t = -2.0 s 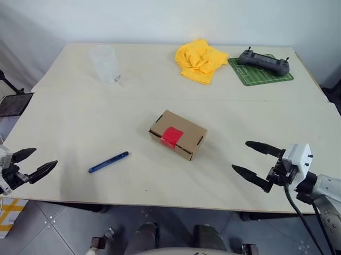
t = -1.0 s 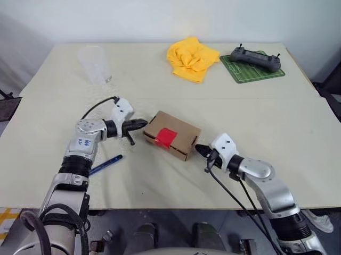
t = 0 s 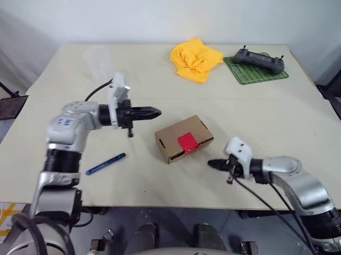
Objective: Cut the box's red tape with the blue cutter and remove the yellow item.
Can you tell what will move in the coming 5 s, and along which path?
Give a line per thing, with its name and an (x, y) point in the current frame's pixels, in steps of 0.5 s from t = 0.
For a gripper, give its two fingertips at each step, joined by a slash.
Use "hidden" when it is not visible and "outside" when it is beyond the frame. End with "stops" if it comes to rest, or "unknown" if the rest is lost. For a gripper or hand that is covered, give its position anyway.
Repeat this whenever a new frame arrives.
cardboard box with red tape: (184, 139) (189, 142) (197, 143) (199, 142) (196, 142) (201, 143) (199, 143) (198, 144) (198, 144) (200, 145) (201, 145)
blue cutter: (106, 164) (108, 163) hidden (109, 163) (106, 166) (111, 163) (110, 164) (109, 166) (110, 165) (127, 169) (168, 183)
left gripper: (161, 112)/(161, 113) (169, 146)/(169, 147) (183, 157)/(183, 159) (188, 160)/(188, 161) (104, 130)/(108, 138) (37, 165)/(52, 182) (66, 164)/(76, 177) (95, 162)/(101, 172) (109, 163)/(112, 170) (127, 168)/(128, 173) (167, 180)/(168, 186)
right gripper: (208, 161)/(208, 163) (204, 146)/(204, 148) (213, 137)/(213, 139) (214, 130)/(214, 132) (230, 134)/(225, 149) (218, 143)/(214, 178) (221, 148)/(217, 183) (224, 153)/(220, 187) (225, 152)/(220, 186) (221, 154)/(217, 189) (217, 171)/(214, 205)

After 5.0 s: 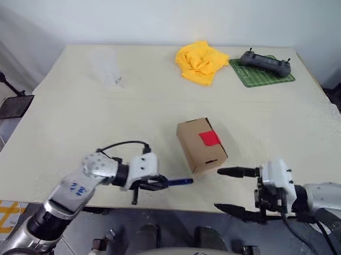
cardboard box with red tape: (201, 145) (204, 145) (207, 145) (208, 145) (208, 145) (207, 145) (207, 145) (207, 145) (206, 143) (209, 143) (209, 143)
blue cutter: (168, 183) (191, 193) (198, 194) (200, 194) (201, 194) (200, 194) (200, 194) (200, 194) (216, 190) (225, 187) (232, 181)
left gripper: (167, 180)/(168, 186) (190, 191)/(192, 196) (196, 192)/(197, 197) (198, 192)/(199, 197) (199, 192)/(201, 197) (199, 192)/(201, 197) (199, 192)/(201, 197) (199, 192)/(200, 197) (210, 185)/(209, 190) (219, 182)/(217, 188) (225, 176)/(224, 182)
right gripper: (217, 171)/(214, 205) (216, 186)/(214, 198) (210, 188)/(212, 192) (217, 197)/(216, 199) (207, 196)/(207, 199) (217, 192)/(217, 194) (211, 191)/(211, 194) (196, 190)/(196, 192) (233, 173)/(232, 188) (237, 173)/(235, 183) (226, 178)/(225, 182)

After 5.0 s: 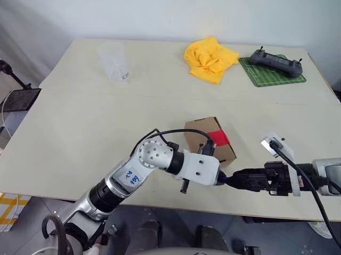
blue cutter: (232, 181) (231, 180) (230, 180) (230, 177) (229, 175) (232, 170) (258, 152) (261, 139) (244, 132) (230, 126) (230, 127)
left gripper: (225, 176)/(224, 182) (224, 175)/(223, 181) (223, 174)/(221, 180) (223, 173)/(222, 178) (224, 171)/(223, 177) (221, 154)/(220, 170) (201, 130)/(200, 136) (201, 118)/(201, 119) (203, 122)/(203, 123) (205, 124)/(205, 125) (206, 125)/(206, 126)
right gripper: (226, 178)/(225, 182) (226, 177)/(225, 181) (225, 175)/(225, 178) (223, 174)/(223, 177) (221, 172)/(221, 175) (226, 168)/(225, 171) (261, 154)/(260, 157) (264, 142)/(262, 145) (245, 133)/(243, 136) (230, 126)/(229, 130) (230, 127)/(229, 131)

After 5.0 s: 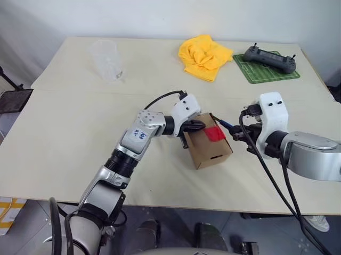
cardboard box with red tape: (206, 140) (206, 140) (206, 141) (207, 141) (208, 141) (209, 142) (202, 141) (201, 141) (204, 141) (186, 149) (192, 148)
blue cutter: (230, 127) (229, 132) (230, 133) (237, 141) (242, 147) (264, 134) (278, 143) (270, 153) stops
left gripper: (206, 125)/(206, 126) (207, 125)/(207, 127) (208, 126)/(208, 127) (209, 126)/(209, 128) (210, 126)/(210, 128) (198, 145)/(198, 147) (161, 146)/(161, 147) (145, 127)/(145, 129) (174, 137)/(174, 138) (169, 148)/(169, 150) (173, 154)/(173, 155)
right gripper: (230, 127)/(229, 131) (228, 133)/(226, 136) (230, 134)/(228, 137) (238, 142)/(237, 146) (244, 148)/(242, 151) (266, 137)/(265, 141) (281, 147)/(279, 150) (294, 125)/(278, 137) (219, 134)/(218, 136) (203, 154)/(203, 156) (208, 147)/(208, 149)

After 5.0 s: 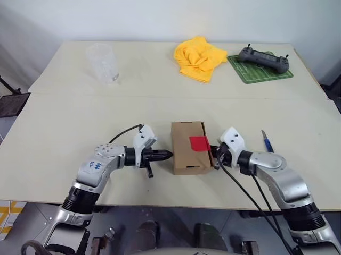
left gripper: (173, 154)/(173, 155) (172, 134)/(172, 136) (193, 141)/(193, 143) (193, 144)/(193, 146) (191, 145)/(191, 146) (193, 145)/(193, 147) (193, 145)/(193, 147) (192, 146)/(192, 147) (190, 146)/(190, 147) stops
right gripper: (208, 147)/(208, 149) (217, 142)/(217, 143) (207, 144)/(207, 145) (210, 146)/(210, 148) (214, 149)/(214, 150) (209, 149)/(209, 150) (211, 150)/(211, 151) (220, 139)/(220, 141) (208, 144)/(208, 146) (202, 146)/(202, 148) (200, 149)/(200, 151)

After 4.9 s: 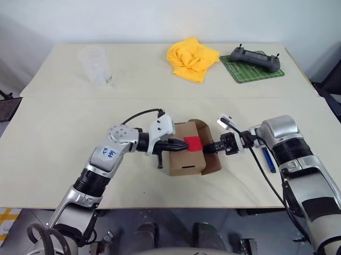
cardboard box with red tape: (193, 148) (197, 147) (228, 135) (242, 128) (242, 126) (239, 120) (236, 112) (238, 110) (251, 111) (253, 111) (248, 110)
blue cutter: (266, 151) (270, 153) (275, 156) (278, 157) (279, 158) (278, 157) (278, 157) (278, 157) (276, 156) (272, 155) (268, 152)
left gripper: (189, 146)/(189, 147) (192, 145)/(192, 147) (214, 133)/(214, 135) (223, 129)/(223, 131) (227, 129)/(227, 130) (223, 128)/(223, 130) (217, 127)/(217, 129) (217, 123)/(217, 125) (215, 119)/(215, 120) (208, 119)/(208, 121) (209, 111)/(209, 113)
right gripper: (199, 149)/(199, 151) (203, 149)/(203, 150) (236, 135)/(237, 137) (250, 127)/(251, 129) (247, 122)/(248, 125) (242, 116)/(242, 118) (236, 109)/(237, 112) (236, 105)/(236, 108) (256, 107)/(257, 109) (259, 108)/(259, 110) (253, 107)/(253, 109)

